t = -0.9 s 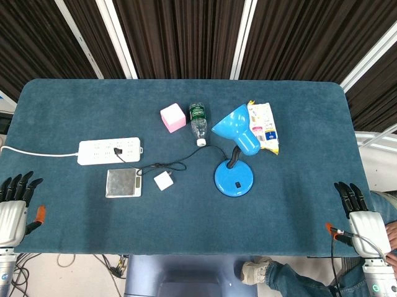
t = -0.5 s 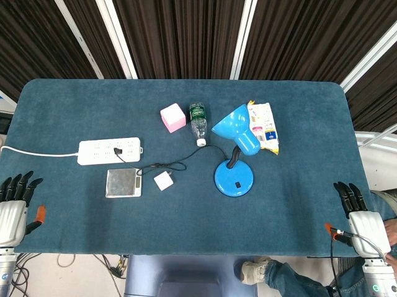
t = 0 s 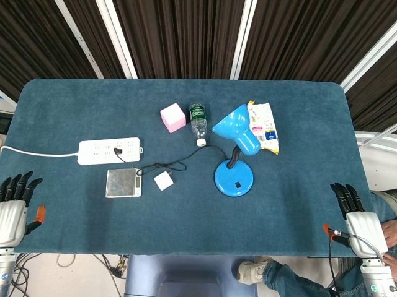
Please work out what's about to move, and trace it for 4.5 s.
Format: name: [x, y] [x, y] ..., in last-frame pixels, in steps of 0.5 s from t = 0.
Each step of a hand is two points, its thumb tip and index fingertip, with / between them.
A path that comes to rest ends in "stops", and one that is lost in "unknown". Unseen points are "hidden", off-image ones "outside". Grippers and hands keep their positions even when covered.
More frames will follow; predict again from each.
right robot hand: [324, 225]/[331, 184] [300, 219]/[300, 179] [274, 212]/[266, 178] [252, 208]/[244, 180] [250, 210]/[241, 184] [248, 211]/[238, 185] [246, 211]/[238, 185] [247, 211]/[238, 185] [257, 213]/[248, 183] [272, 216]/[263, 182]

